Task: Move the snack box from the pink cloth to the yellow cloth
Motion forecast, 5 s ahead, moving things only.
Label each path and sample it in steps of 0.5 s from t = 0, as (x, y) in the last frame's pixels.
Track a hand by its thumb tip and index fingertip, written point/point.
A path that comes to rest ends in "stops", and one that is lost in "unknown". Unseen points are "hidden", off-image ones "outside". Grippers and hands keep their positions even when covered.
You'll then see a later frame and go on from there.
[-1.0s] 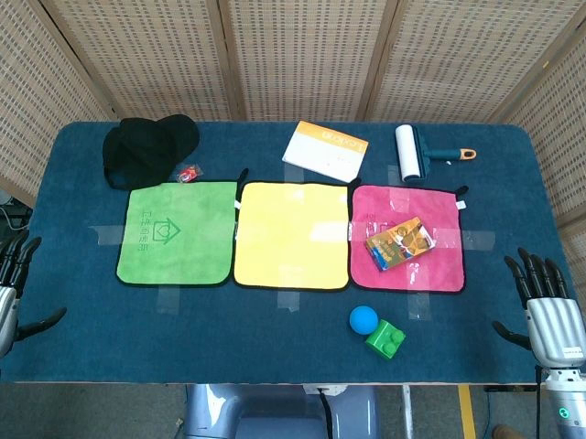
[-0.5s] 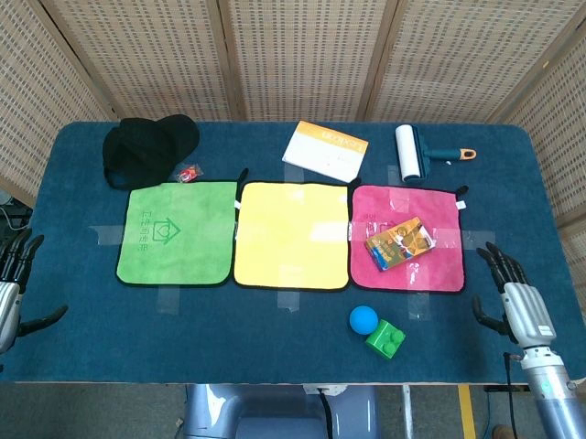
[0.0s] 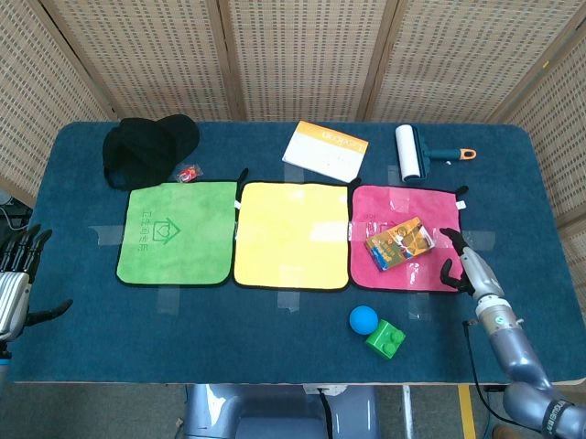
orange snack box: (399, 243) (399, 243) (399, 243) (389, 244) (364, 245) (340, 248) (321, 250) (300, 251) (285, 251) stops
blue ball: (363, 320) (363, 320) (363, 320) (363, 320) (363, 320) (363, 320) (346, 321) (307, 325) (269, 331) (258, 335) (259, 335)
left robot hand: (72, 300)/(51, 230) (72, 302)/(53, 231) (73, 302)/(54, 231) (73, 302)/(53, 230) (73, 301)/(53, 230) (73, 300)/(53, 230) (72, 300)/(52, 229) (72, 299)/(52, 229) (70, 299)/(48, 229) (77, 308)/(61, 237) (67, 317)/(44, 247)
right robot hand: (450, 260)/(439, 230) (437, 253)/(431, 226) (437, 253)/(432, 228) (415, 252)/(409, 227) (386, 248)/(379, 223) (356, 247)/(350, 221) (332, 248)/(326, 222) (310, 248)/(305, 222) (291, 243)/(289, 216) (323, 260)/(319, 192) (436, 303)/(422, 242)

